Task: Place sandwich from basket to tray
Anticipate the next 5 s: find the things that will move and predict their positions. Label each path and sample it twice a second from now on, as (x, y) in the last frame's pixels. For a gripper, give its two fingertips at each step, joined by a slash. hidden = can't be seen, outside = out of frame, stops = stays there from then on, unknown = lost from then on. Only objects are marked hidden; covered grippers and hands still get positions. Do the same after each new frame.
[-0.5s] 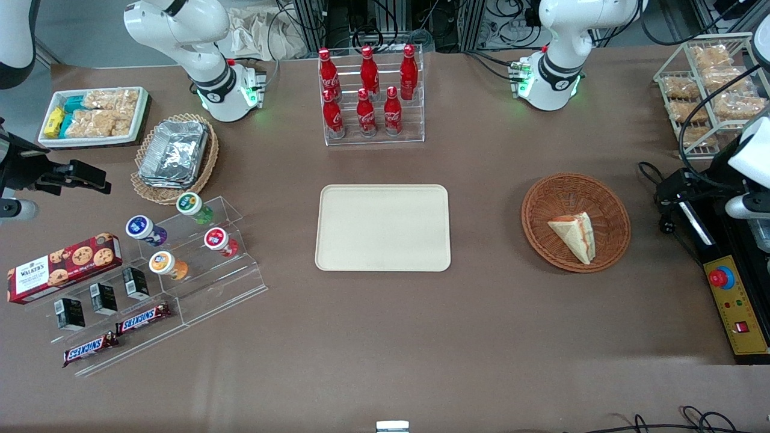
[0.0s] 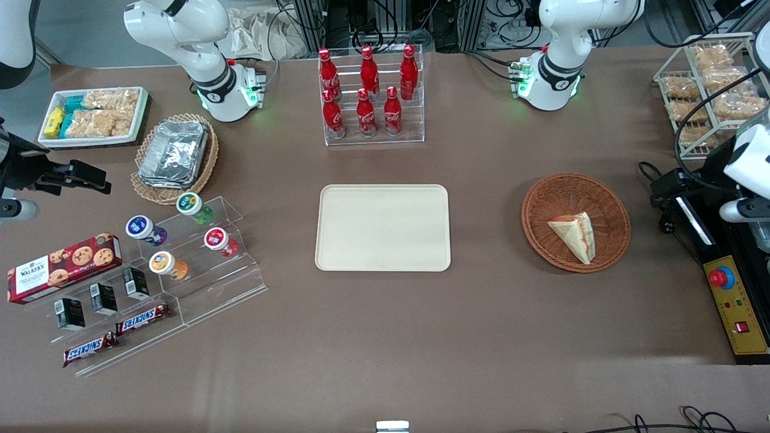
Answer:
triangular sandwich: (575, 235) (575, 235) (575, 235) (575, 235) (575, 235) (575, 238) (559, 229) (495, 235) (436, 245) (425, 243) (425, 243)
gripper: (653, 204)/(701, 202) (622, 220)/(655, 202) (593, 224)/(615, 203) (572, 230)/(593, 211) (565, 236)/(579, 223) (567, 236)/(575, 230) (571, 214)/(578, 210) (489, 215)/(498, 213) (427, 235)/(435, 234) (421, 234)/(429, 233) (423, 233)/(448, 229)

